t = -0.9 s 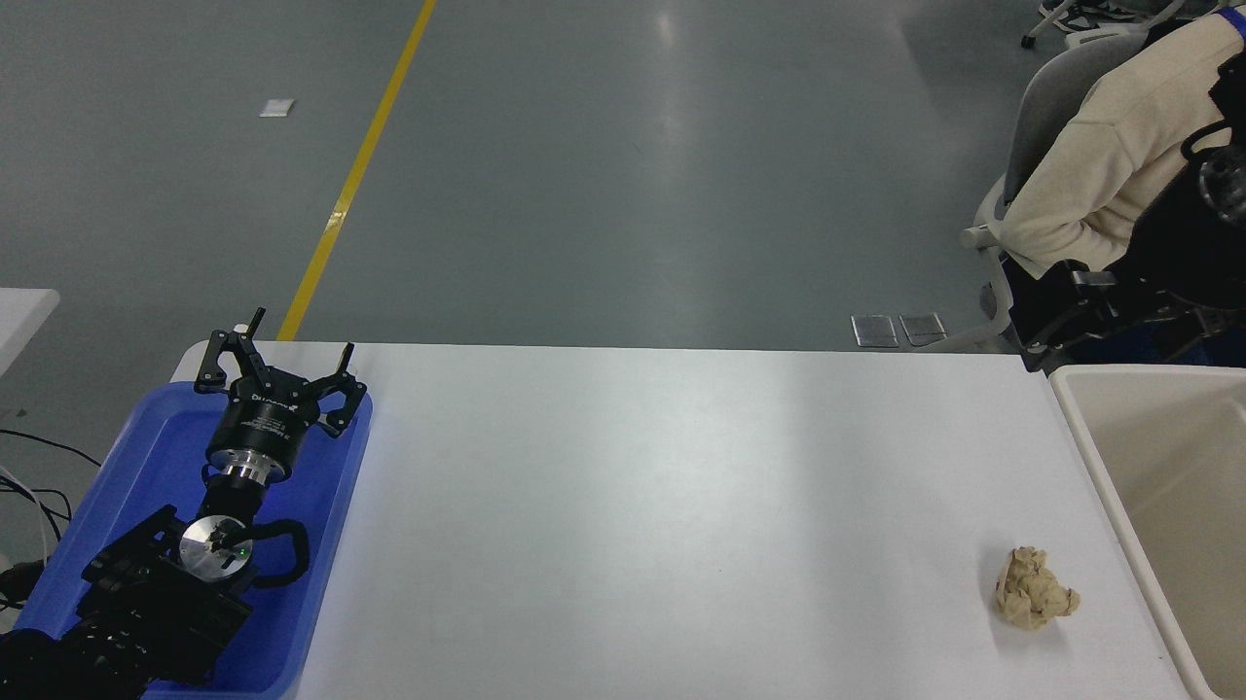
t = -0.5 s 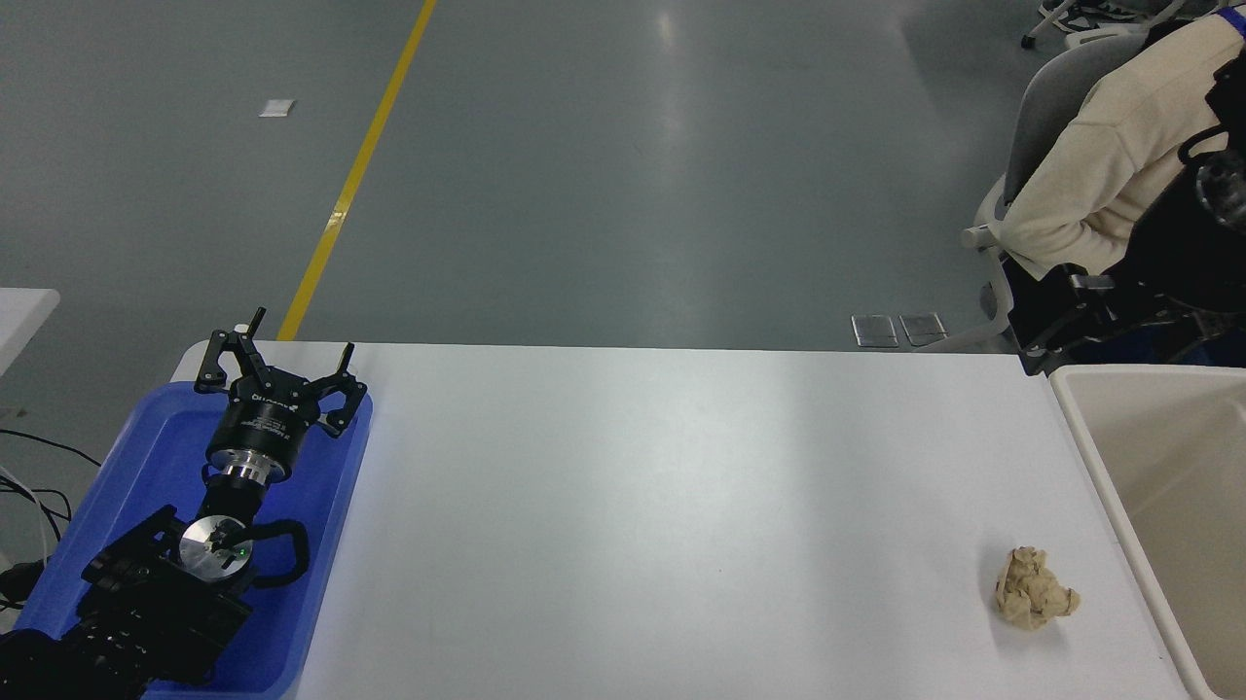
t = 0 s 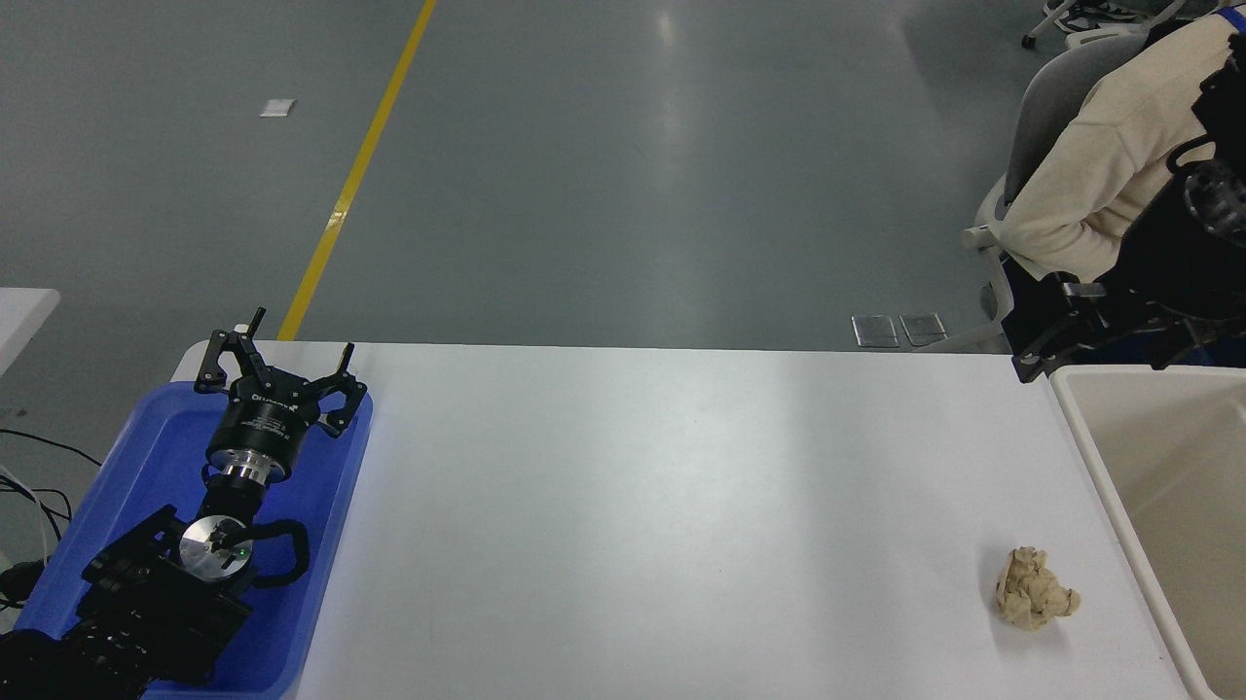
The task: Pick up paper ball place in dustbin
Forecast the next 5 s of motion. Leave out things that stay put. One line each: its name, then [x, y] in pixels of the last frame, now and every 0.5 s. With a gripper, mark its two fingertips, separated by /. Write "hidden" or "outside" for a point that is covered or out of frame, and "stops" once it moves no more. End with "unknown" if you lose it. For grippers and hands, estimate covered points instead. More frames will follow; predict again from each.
crumpled brown paper ball: [1036, 589] [1036, 589] [1036, 589] [1036, 589] [1036, 591] [1036, 591] [1039, 594] [1045, 598] [1047, 573] [1054, 481] [1080, 399]
robot's right gripper: [1028, 374]/[1150, 363] [1025, 379]/[1147, 369] [980, 399]/[1092, 389] [982, 448]/[1084, 446] [1001, 521]/[1088, 510] [995, 593]/[1070, 582] [1019, 602]/[1054, 598] [1044, 612]/[1044, 612] [1062, 621]/[1062, 621] [1048, 489]/[1048, 489] [1051, 392]/[1051, 392]

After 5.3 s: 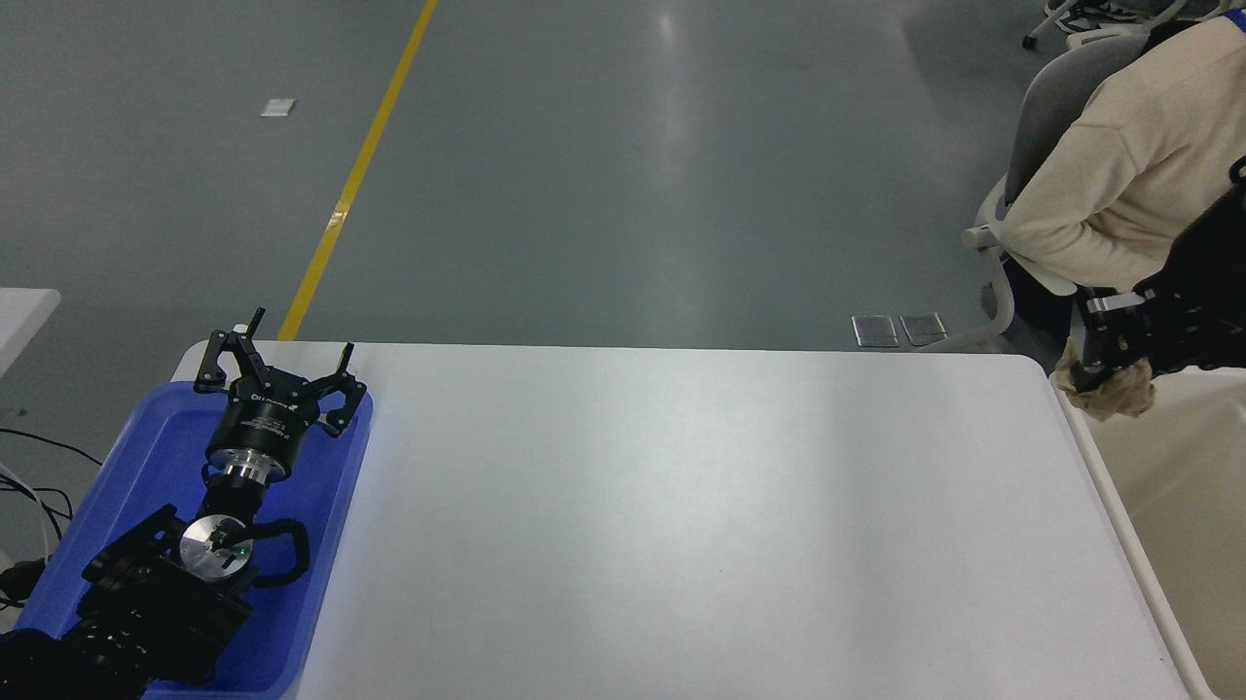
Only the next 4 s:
crumpled brown paper ball: [1104, 381] hidden hidden hidden hidden hidden [1164, 587] hidden hidden
robot's right gripper: [1096, 386]/[1096, 386] outside outside outside outside outside [1240, 476]/outside [1231, 390]/outside [1132, 291]/[1109, 363]

